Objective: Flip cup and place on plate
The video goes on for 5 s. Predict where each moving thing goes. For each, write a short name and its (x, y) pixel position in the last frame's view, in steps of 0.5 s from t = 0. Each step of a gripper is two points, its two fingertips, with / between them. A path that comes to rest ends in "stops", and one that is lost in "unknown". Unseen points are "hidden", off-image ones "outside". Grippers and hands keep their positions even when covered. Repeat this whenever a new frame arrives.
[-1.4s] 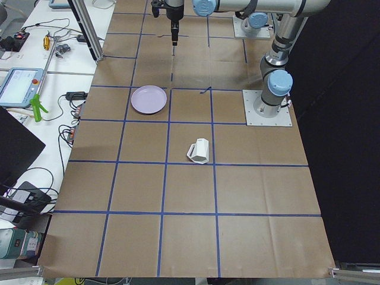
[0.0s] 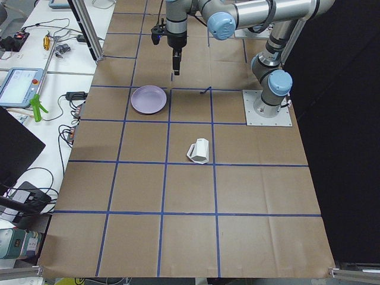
white faceted cup: (199, 151) (199, 151) (199, 151) (199, 151) (199, 151) (199, 150) (198, 149) (193, 140) (185, 128) (170, 104) (158, 87)
black robot gripper: (176, 75)/(176, 72) (181, 96)/(181, 93) (184, 120)/(185, 116) (184, 147)/(186, 143) (188, 165)/(190, 161) (192, 159)/(193, 159) (196, 154)/(196, 157) (192, 142)/(192, 143) (185, 128)/(185, 126) (170, 100)/(171, 98) (158, 81)/(159, 79)

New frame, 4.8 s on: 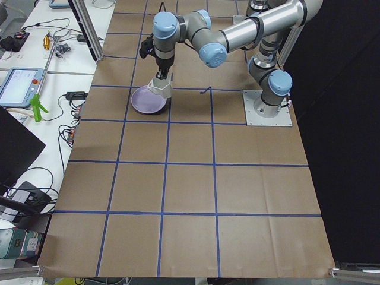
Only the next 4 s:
white faceted cup: (160, 87) (153, 87) (148, 88) (148, 91) stops
black robot gripper: (160, 82)/(161, 80) (155, 81)/(154, 78) (151, 81)/(148, 77) (151, 84)/(147, 81) (150, 86)/(146, 82) (148, 81)/(145, 78) (148, 76)/(146, 72) (160, 59)/(159, 56) (171, 45)/(170, 41)

